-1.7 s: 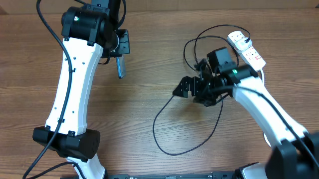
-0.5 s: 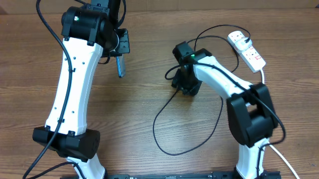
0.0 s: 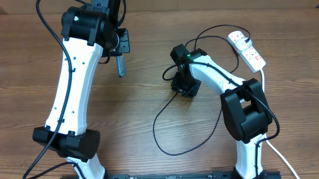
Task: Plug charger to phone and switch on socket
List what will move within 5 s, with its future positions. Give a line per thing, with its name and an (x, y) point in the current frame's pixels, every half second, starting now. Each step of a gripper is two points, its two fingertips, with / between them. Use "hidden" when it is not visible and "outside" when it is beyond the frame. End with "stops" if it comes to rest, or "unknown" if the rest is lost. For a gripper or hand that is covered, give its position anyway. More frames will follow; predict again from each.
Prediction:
blue Galaxy smartphone: (120, 59) (120, 59) (120, 59) (120, 58) (120, 58) (124, 55) (135, 47) (138, 38) (137, 29) (140, 28) (142, 29)
black charger cable plug: (179, 89) (179, 90) (179, 91) (179, 91) (179, 91) (178, 89) (176, 82) (168, 81) (156, 83) (153, 80) (157, 71)
robot's left gripper: (118, 50)/(119, 50) (118, 49)/(119, 49) (118, 49)/(119, 49) (119, 49)/(119, 49) (119, 49)/(119, 49) (119, 49)/(119, 49) (130, 46)/(130, 46) (131, 30)/(131, 30) (136, 27)/(136, 27) (139, 26)/(139, 26) (140, 27)/(140, 27)
robot's right gripper: (178, 92)/(186, 95) (178, 92)/(184, 95) (177, 93)/(183, 96) (178, 93)/(183, 95) (179, 94)/(181, 95) (179, 94)/(179, 94) (175, 87)/(175, 87) (176, 84)/(176, 84) (157, 91)/(157, 91) (155, 89)/(155, 89) (154, 80)/(154, 80)

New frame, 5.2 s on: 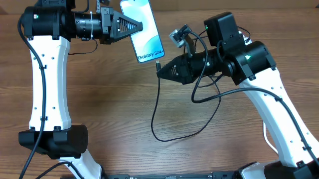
black charger cable plug: (159, 66) (157, 68) (157, 67) (154, 70) (153, 70) stops
robot's left gripper: (140, 27)/(140, 27) (140, 27)/(140, 27) (140, 27)/(140, 27) (141, 30)/(141, 30) (140, 32)/(140, 32) stops
robot's right gripper: (159, 75)/(159, 75) (158, 77)/(158, 77) (158, 77)/(158, 77) (154, 80)/(154, 80) stops

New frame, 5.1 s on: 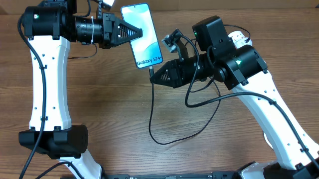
blue Galaxy smartphone: (142, 36) (141, 37) (140, 38) (139, 38) (139, 38) (139, 37) (139, 37) (139, 36) (140, 37) (123, 29) (129, 30)
robot's left gripper: (141, 33)/(141, 33) (140, 35)/(140, 35) (139, 36)/(139, 36) (139, 37)/(139, 36) (139, 36)/(139, 36) (138, 36)/(138, 36) (138, 36)/(138, 35) (138, 35)/(138, 35) (137, 35)/(137, 34) (121, 28)/(121, 28) (129, 30)/(129, 30)
robot's right gripper: (153, 80)/(153, 80) (153, 80)/(153, 80) (153, 81)/(153, 81) (153, 80)/(153, 80) (153, 80)/(153, 80) (152, 79)/(152, 79) (153, 79)/(153, 79) (152, 77)/(152, 77) (155, 72)/(155, 72) (156, 76)/(156, 76) (155, 77)/(155, 77)

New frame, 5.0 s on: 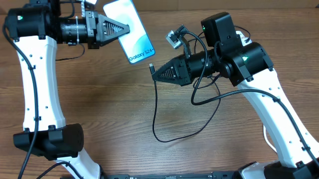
blue Galaxy smartphone: (129, 30) (132, 31) (136, 32) (137, 33) (137, 33) (137, 33) (138, 34) stops
robot's left gripper: (129, 30)/(129, 30) (132, 31)/(132, 31) (134, 31)/(134, 31) (136, 32)/(136, 32) (136, 32)/(136, 32) (136, 32)/(136, 32) (137, 33)/(137, 33) (137, 33)/(137, 33) (137, 33)/(137, 33) (137, 34)/(137, 34) (139, 37)/(139, 37)

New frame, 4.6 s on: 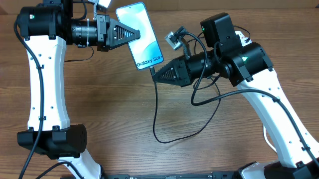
blue Galaxy smartphone: (140, 36) (138, 36) (137, 36) (137, 37) (139, 39) (139, 40) (139, 46) (143, 57) (149, 64) (153, 69) (153, 69)
black charger cable plug: (153, 71) (152, 70) (152, 70) (152, 70) (154, 72) (154, 72) (150, 77) (147, 84) (151, 88) (154, 91) (154, 91)
robot's left gripper: (138, 35)/(138, 35) (138, 38)/(138, 38) (137, 39)/(137, 39) (137, 40)/(137, 40) (139, 42)/(139, 42) (141, 42)/(141, 42) (136, 51)/(136, 51) (149, 64)/(149, 64) (154, 71)/(154, 71) stops
robot's right gripper: (155, 78)/(155, 78) (155, 79)/(155, 79) (155, 76)/(155, 76) (155, 75)/(155, 75) (153, 73)/(155, 71) (151, 75)/(160, 68) (170, 59)/(193, 59) (195, 49)/(218, 54) (196, 53)/(219, 58) (196, 55)/(219, 60) (196, 56)/(219, 62)

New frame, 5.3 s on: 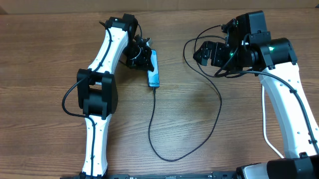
blue Galaxy smartphone: (153, 69) (151, 70) (151, 71) (150, 71) (149, 71) (148, 71) (147, 71) stops
black charger cable plug: (155, 91) (151, 92) (150, 92) (148, 92) (147, 91) stops
robot's left gripper: (152, 70)/(152, 70) (150, 70)/(151, 70) (148, 70)/(149, 70) (147, 70)/(148, 70) (144, 69)/(147, 69) (142, 69)/(145, 69) (139, 69)/(143, 69) (136, 69)/(141, 69) (134, 68)/(140, 68) (114, 26)/(142, 27) (105, 20)/(136, 23)
robot's right gripper: (196, 57)/(219, 62) (195, 57)/(218, 63) (195, 57)/(218, 63) (195, 58)/(219, 63) (196, 58)/(219, 64) (196, 58)/(219, 64) (196, 58)/(219, 64) (196, 58)/(219, 64) (195, 56)/(218, 62) (229, 40)/(254, 49) (262, 43)/(286, 56)

